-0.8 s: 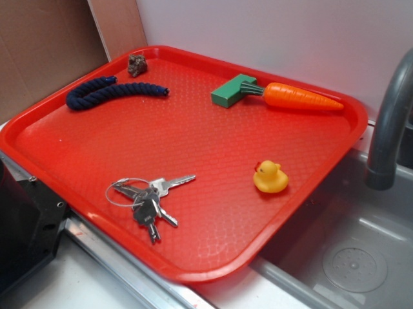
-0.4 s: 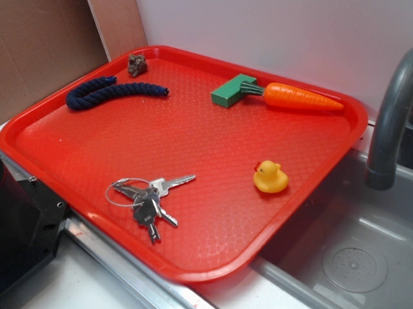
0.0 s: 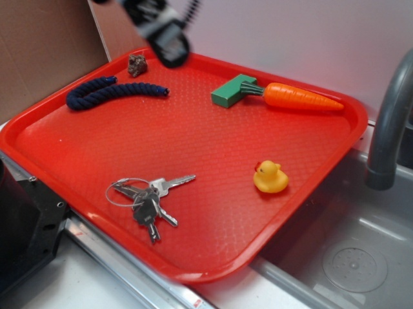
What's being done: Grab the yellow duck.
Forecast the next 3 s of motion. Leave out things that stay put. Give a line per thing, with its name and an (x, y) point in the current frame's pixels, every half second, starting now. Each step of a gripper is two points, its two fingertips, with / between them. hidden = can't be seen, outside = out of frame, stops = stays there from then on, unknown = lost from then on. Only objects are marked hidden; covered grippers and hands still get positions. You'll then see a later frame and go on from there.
yellow rubber duck: (270, 178) (270, 178) (270, 178) (270, 178) (270, 182) (267, 190) (264, 193)
robot's right gripper: (142, 26)/(164, 49) (187, 44)/(205, 69) (204, 66)/(216, 94) (256, 126)/(249, 163) (287, 163)/(269, 205) (283, 195)/(267, 229) (252, 160)/(249, 190)

